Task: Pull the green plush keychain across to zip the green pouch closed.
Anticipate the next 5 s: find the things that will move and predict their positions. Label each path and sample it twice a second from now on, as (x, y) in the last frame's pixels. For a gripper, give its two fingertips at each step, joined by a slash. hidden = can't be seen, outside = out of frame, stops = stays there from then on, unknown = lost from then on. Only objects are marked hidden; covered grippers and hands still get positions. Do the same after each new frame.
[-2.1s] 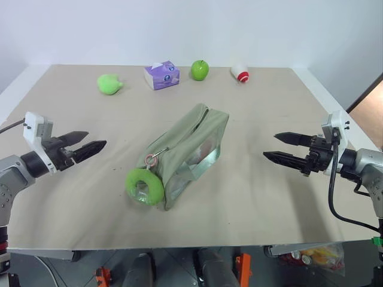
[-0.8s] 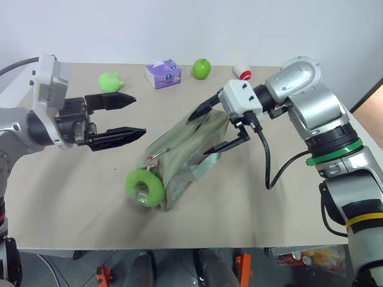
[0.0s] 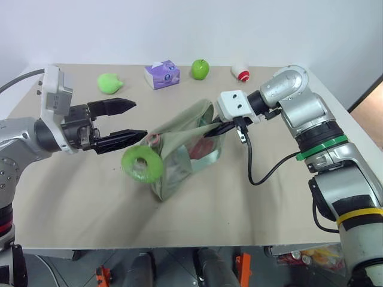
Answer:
green zippered pouch: (183, 148) (194, 109) (189, 132) (184, 141) (182, 142) stops
green plush ring keychain: (142, 163) (136, 86) (142, 99) (133, 114) (131, 115) (129, 116) (129, 116) (129, 116) (129, 116) (132, 112) (140, 93)
left gripper: (136, 104)/(148, 132) (137, 105)/(149, 129) (137, 100)/(150, 124) (135, 97)/(148, 121) (119, 103)/(133, 121) (103, 117)/(118, 132) (102, 123)/(117, 132) (108, 131)/(125, 135) (114, 124)/(128, 126) (121, 116)/(132, 117) (133, 93)/(140, 95)
right gripper: (206, 127)/(203, 136) (212, 105)/(211, 111) (203, 125)/(201, 130) (199, 125)/(203, 151) (240, 99)/(242, 125) (237, 133)/(238, 155) (228, 134)/(227, 150) (226, 136)/(221, 143) stops

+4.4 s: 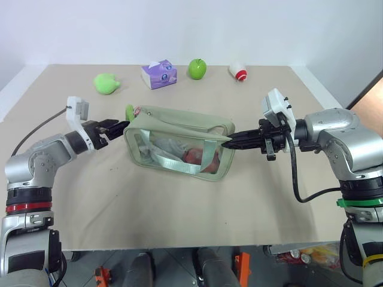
green zippered pouch: (180, 142) (180, 142) (180, 142) (182, 139) (187, 130) (184, 139) (190, 132) (182, 140) (180, 141) (177, 140) (176, 140)
green plush ring keychain: (130, 115) (139, 97) (147, 79) (171, 73) (192, 67) (186, 88) (209, 98) (190, 98) (181, 100) (176, 113) (174, 116)
left gripper: (119, 121)/(130, 122) (131, 97)/(138, 100) (143, 74)/(146, 77) (170, 62)/(171, 66) (198, 51)/(197, 57) (191, 74)/(190, 80) (223, 85)/(220, 91) (200, 85)/(198, 91) (184, 59)/(184, 96) (159, 77)/(163, 112) (113, 78)/(122, 106)
right gripper: (226, 138)/(221, 145) (226, 137)/(220, 144) (225, 136)/(220, 143) (225, 135)/(219, 143) (225, 135)/(219, 142) (223, 135)/(216, 143) (221, 135)/(214, 143) (220, 133)/(213, 142) (218, 133)/(211, 141) (214, 133)/(208, 142) (214, 134)/(207, 143)

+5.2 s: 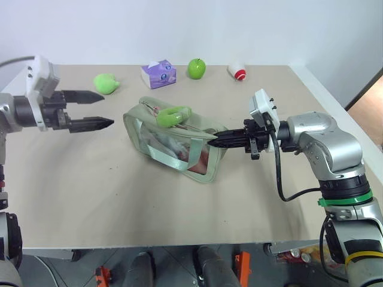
green zippered pouch: (176, 140) (176, 140) (176, 140) (175, 141) (176, 143) (179, 145) (182, 146) stops
green plush ring keychain: (174, 117) (174, 117) (174, 118) (172, 119) (174, 121) (177, 124) (178, 126) (176, 126) (171, 123) (182, 110) (230, 103)
left gripper: (105, 98)/(114, 121) (116, 104)/(126, 124) (126, 110)/(137, 127) (125, 116)/(132, 123) (126, 124)/(133, 128) (129, 127)/(136, 132) (131, 127)/(138, 132) stops
right gripper: (214, 135)/(207, 143) (214, 136)/(207, 144) (214, 137)/(207, 145) (215, 136)/(208, 145) (214, 129)/(212, 144) (211, 116)/(211, 139) (205, 102)/(205, 128) (187, 107)/(190, 134) (175, 114)/(176, 132) (188, 105)/(187, 112) (239, 94)/(236, 100)

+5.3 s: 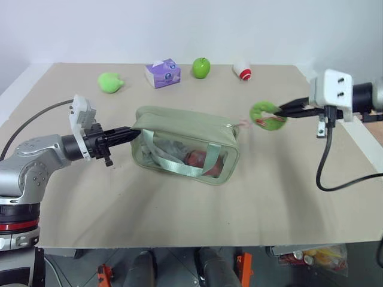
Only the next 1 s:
green plush ring keychain: (268, 116) (255, 140) (242, 164)
right gripper: (277, 108)/(273, 114) (260, 134)/(257, 139) (242, 161)/(242, 165)

